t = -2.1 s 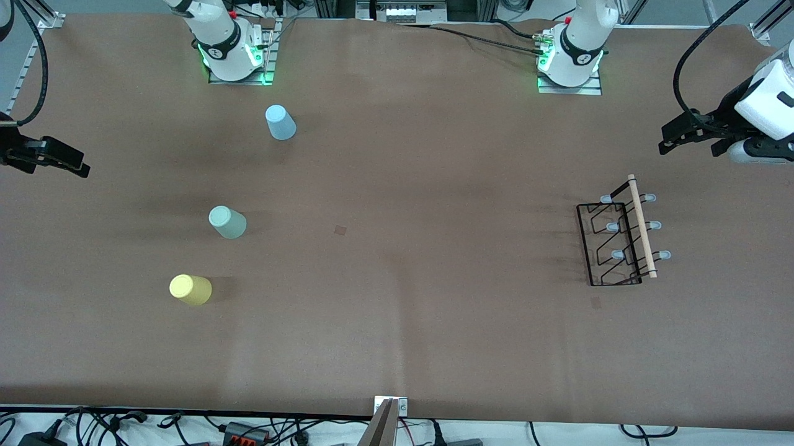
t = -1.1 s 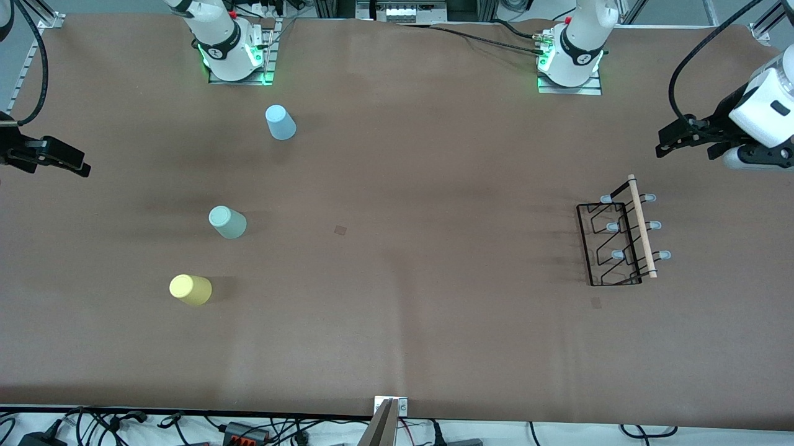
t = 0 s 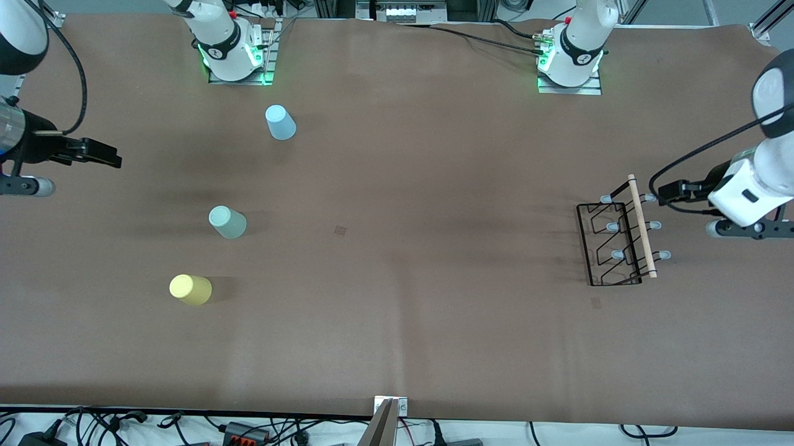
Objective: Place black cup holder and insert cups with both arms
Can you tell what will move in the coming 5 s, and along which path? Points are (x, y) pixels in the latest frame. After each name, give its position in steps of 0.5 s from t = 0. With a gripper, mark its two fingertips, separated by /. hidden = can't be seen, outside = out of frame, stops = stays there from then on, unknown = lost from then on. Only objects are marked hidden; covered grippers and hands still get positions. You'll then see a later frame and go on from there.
black wire cup holder with wooden handle: (620, 235) (620, 235) (620, 235) (619, 235) (610, 232) (562, 222) (475, 209) (409, 196) (402, 192) stops
robot's left gripper: (661, 202)/(707, 203) (637, 224)/(675, 224) (626, 224)/(649, 225) (634, 225)/(640, 225) (633, 225)/(640, 225) (576, 206)/(583, 208) (457, 174)/(463, 175) (402, 173)/(408, 173) (398, 174)/(404, 174) (393, 177)/(413, 178) (391, 170)/(429, 172)
robot's right gripper: (73, 161)/(118, 164) (105, 171)/(147, 172) (159, 191)/(197, 193) (181, 203)/(216, 206) (186, 212)/(221, 216) (195, 215)/(227, 221) (204, 219)/(235, 225) (208, 218)/(239, 223) (209, 217)/(239, 222) (214, 219)/(235, 222) (218, 208)/(240, 213)

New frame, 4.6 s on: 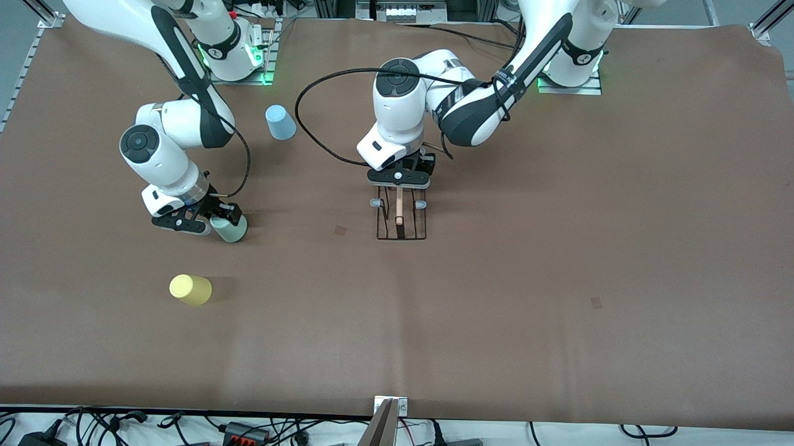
pale green cup: (228, 225) (244, 206) (306, 175) (356, 150) (375, 144) (375, 146) (377, 153) (379, 159) stops
robot's left gripper: (390, 177)/(416, 178) (402, 165)/(441, 165) (487, 190)/(532, 190) (590, 214)/(641, 216) (619, 203)/(670, 206) (627, 201)/(679, 206) (653, 190)/(701, 197) (657, 169)/(708, 175) stops
robot's right gripper: (213, 220)/(235, 223) (227, 200)/(249, 205) (280, 170)/(302, 181) (354, 130)/(375, 141) (363, 132)/(382, 144) (361, 133)/(381, 146) (362, 131)/(382, 143) (357, 129)/(385, 146) (294, 156)/(327, 170) (188, 198)/(225, 203) (148, 235)/(184, 232)

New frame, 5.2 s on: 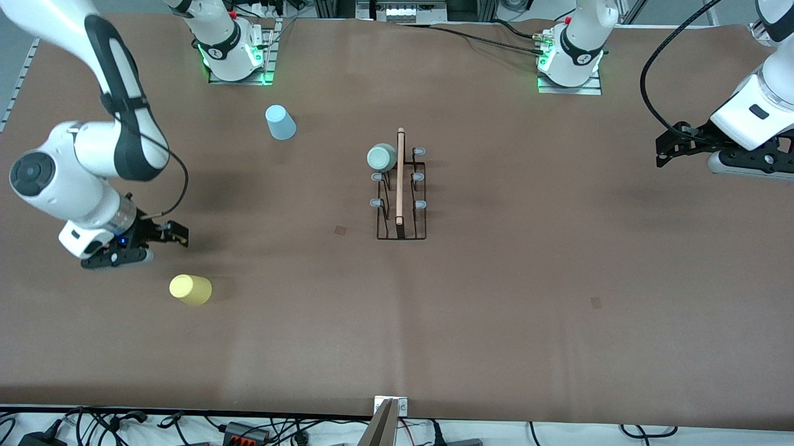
yellow cup: (191, 289) (191, 289) (191, 289) (191, 289) (190, 291) (192, 290) (219, 261) (286, 225) (326, 213) (366, 202) (376, 202)
robot's right gripper: (148, 251)/(184, 245) (149, 273)/(184, 265) (157, 284)/(192, 276) (163, 290)/(198, 281) (168, 290)/(200, 282) (173, 293)/(197, 287) (195, 255)/(221, 251) (283, 210)/(307, 214) (339, 185)/(364, 192) (356, 190)/(380, 197) (362, 192)/(385, 198)

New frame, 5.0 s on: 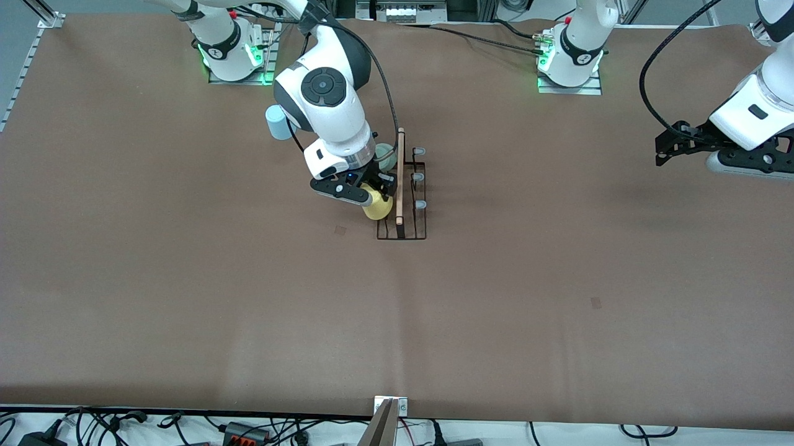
robot's right gripper: (362, 192)/(385, 198) (354, 191)/(388, 200) (301, 198)/(337, 210) (148, 183)/(184, 204) (46, 167)/(87, 189) (13, 148)/(57, 165) (22, 148)/(72, 155) (31, 153)/(80, 158) stops

